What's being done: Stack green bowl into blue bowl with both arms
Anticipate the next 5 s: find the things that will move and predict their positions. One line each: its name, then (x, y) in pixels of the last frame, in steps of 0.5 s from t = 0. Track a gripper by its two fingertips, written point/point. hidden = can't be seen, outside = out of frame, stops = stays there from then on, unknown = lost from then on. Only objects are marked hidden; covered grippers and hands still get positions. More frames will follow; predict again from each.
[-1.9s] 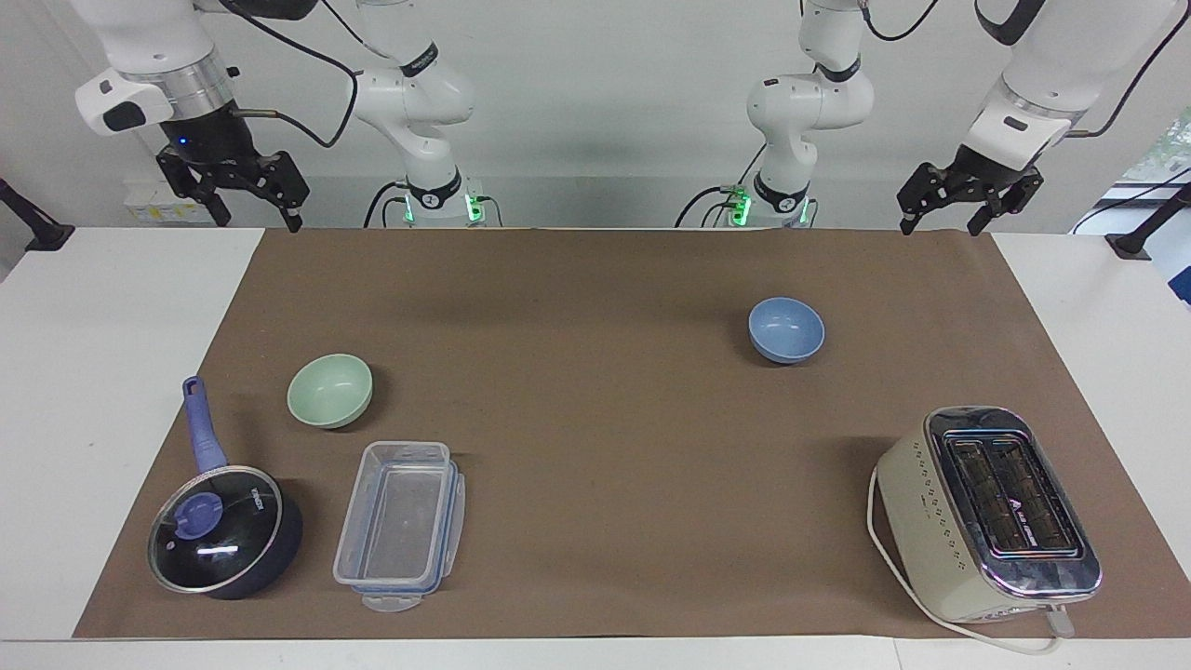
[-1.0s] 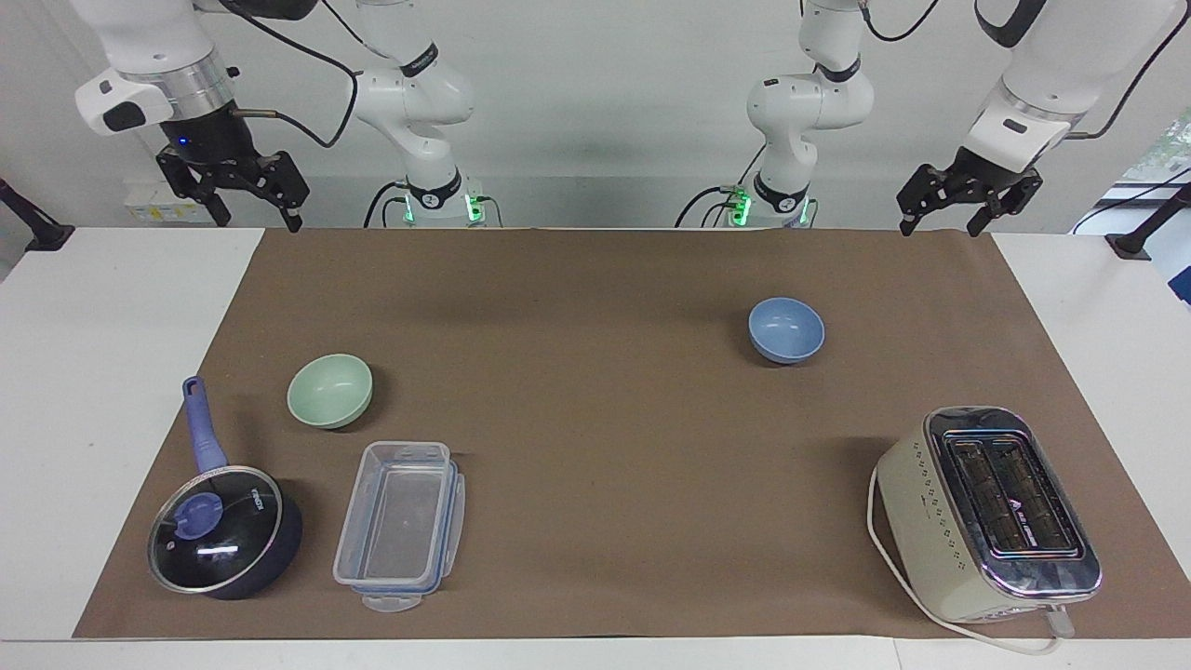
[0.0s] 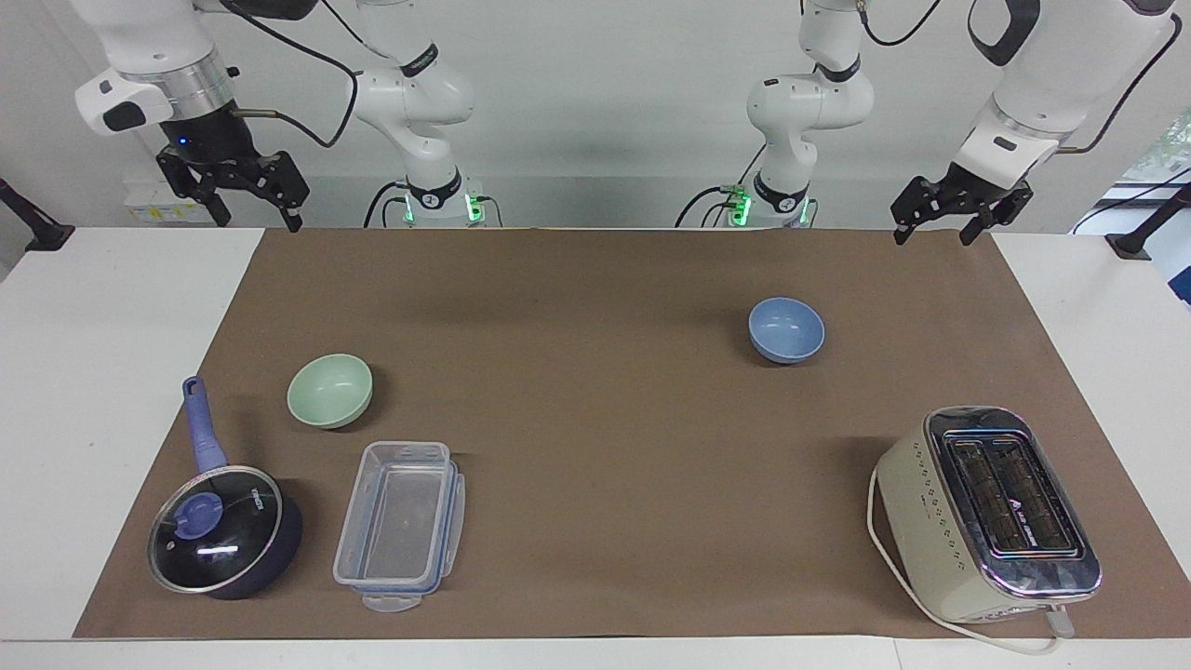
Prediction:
robot's left gripper: (903, 240)/(964, 239) (899, 248)/(960, 247) (899, 248)/(960, 247) (890, 266)/(949, 267) (861, 294)/(916, 296) (821, 310)/(873, 312) (808, 322)/(856, 324) (795, 326)/(841, 328) (795, 325)/(841, 327) (794, 324)/(832, 325) (808, 327)/(812, 327)

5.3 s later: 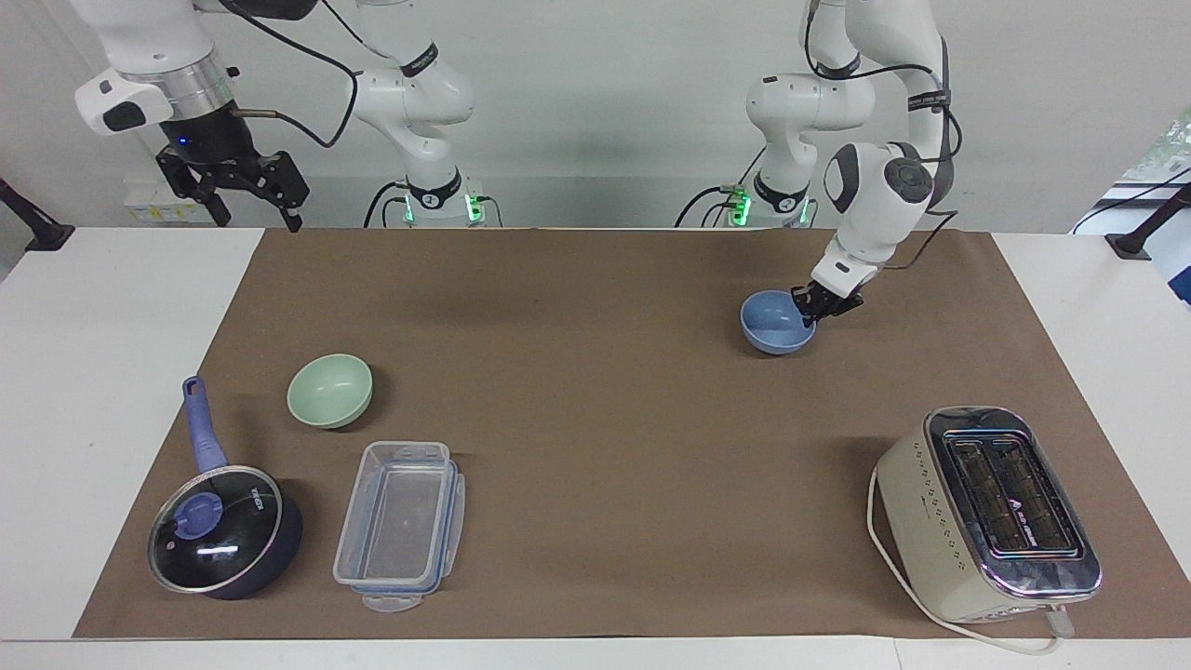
blue bowl: (778, 322) (775, 319) (759, 304) (689, 291) (635, 295) (616, 314) (612, 324) stops
robot's left gripper: (809, 326)/(811, 326) (807, 324)/(809, 324) (793, 309)/(795, 309) (720, 294)/(722, 294) (661, 297)/(663, 296) (641, 320)/(643, 320) (634, 323)/(650, 322) (635, 328)/(680, 323) (704, 334)/(753, 332) (789, 311)/(843, 314) (861, 265)/(921, 269)
robot's right gripper: (227, 221)/(294, 227) (227, 221)/(294, 227) (227, 221)/(294, 227) (227, 221)/(294, 227) (227, 221)/(294, 227) (227, 221)/(294, 227) (227, 221)/(294, 227) (224, 222)/(292, 228) (199, 265)/(262, 274) (204, 354)/(264, 363) (229, 379)/(284, 386)

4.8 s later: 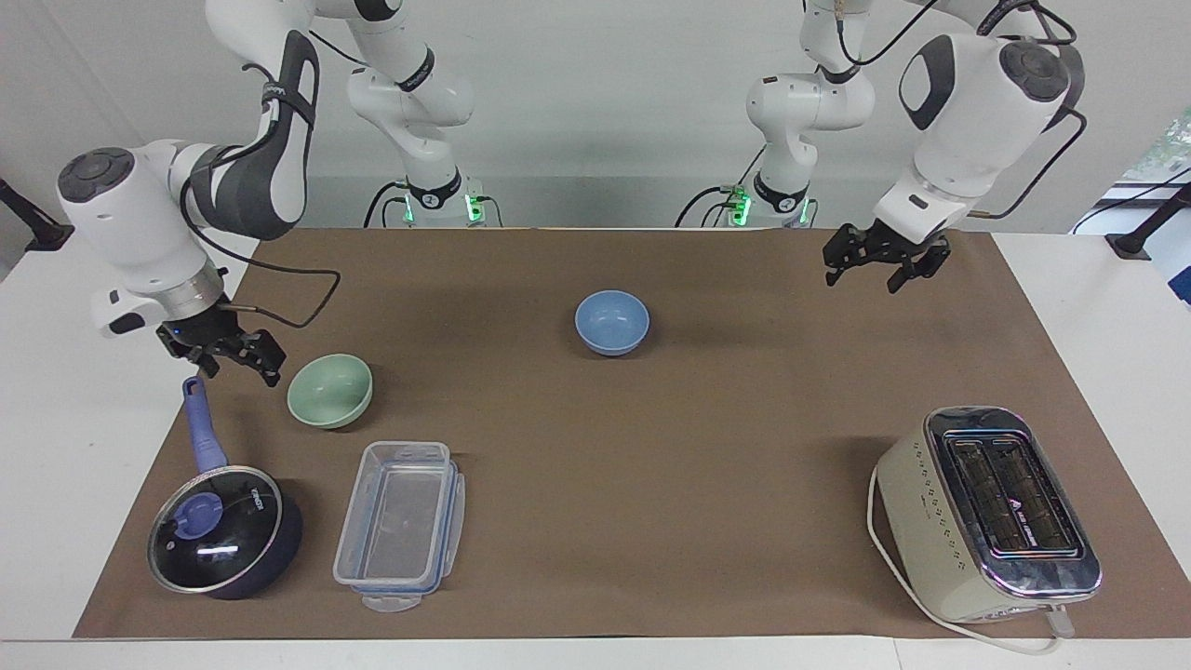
green bowl: (329, 391) (329, 391) (329, 391) (329, 391) (332, 406) (335, 413) (331, 410) (340, 389) (418, 366) (504, 341) (566, 314)
robot's left gripper: (832, 283)/(889, 289) (877, 247)/(941, 250) (887, 243)/(952, 245) stops
robot's right gripper: (215, 373)/(273, 381) (243, 384)/(296, 391) (261, 397)/(312, 402) (265, 407)/(316, 412) (288, 412)/(304, 414) (297, 412)/(299, 412) (292, 408)/(295, 408) (299, 390)/(302, 390) (356, 369)/(359, 369) (465, 351)/(468, 351) (523, 322)/(526, 322)

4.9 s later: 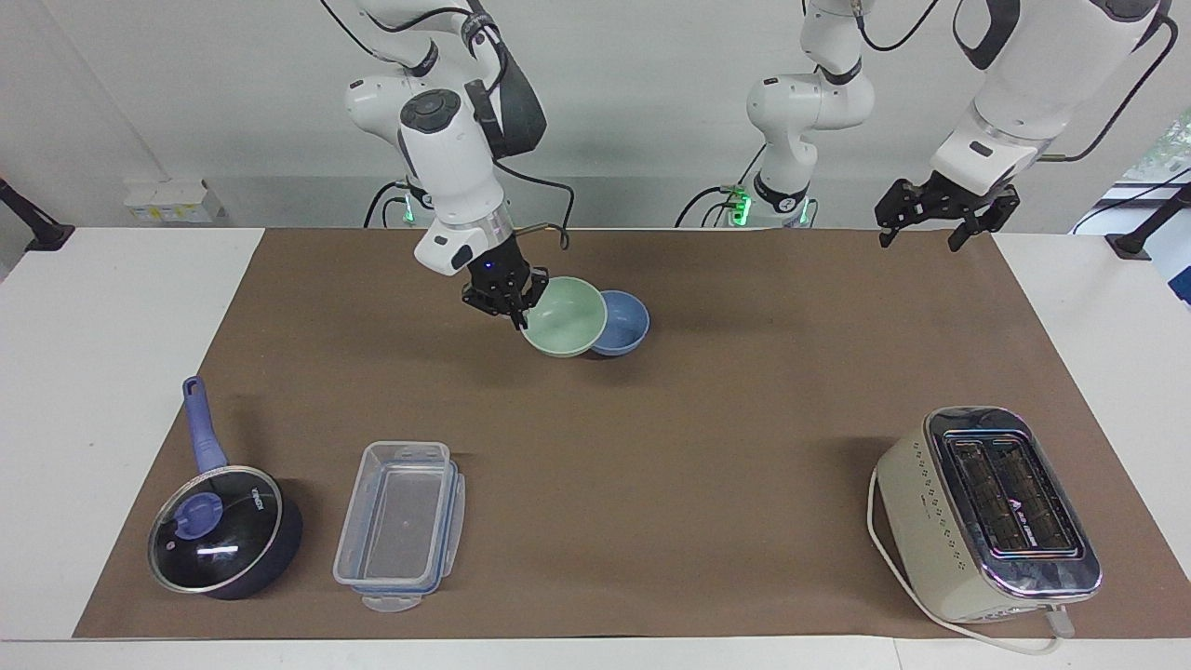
green bowl: (564, 316) (584, 295) (595, 295) (604, 301) (608, 305) (610, 310) stops
robot's right gripper: (521, 326)/(523, 326) (545, 302)/(547, 302) (558, 302)/(561, 302) (566, 310)/(568, 310) (570, 313)/(573, 313) (570, 318)/(573, 318) (559, 321)/(586, 315) (552, 314)/(601, 305) (496, 296)/(549, 291) (376, 271)/(433, 273) (278, 235)/(336, 243)

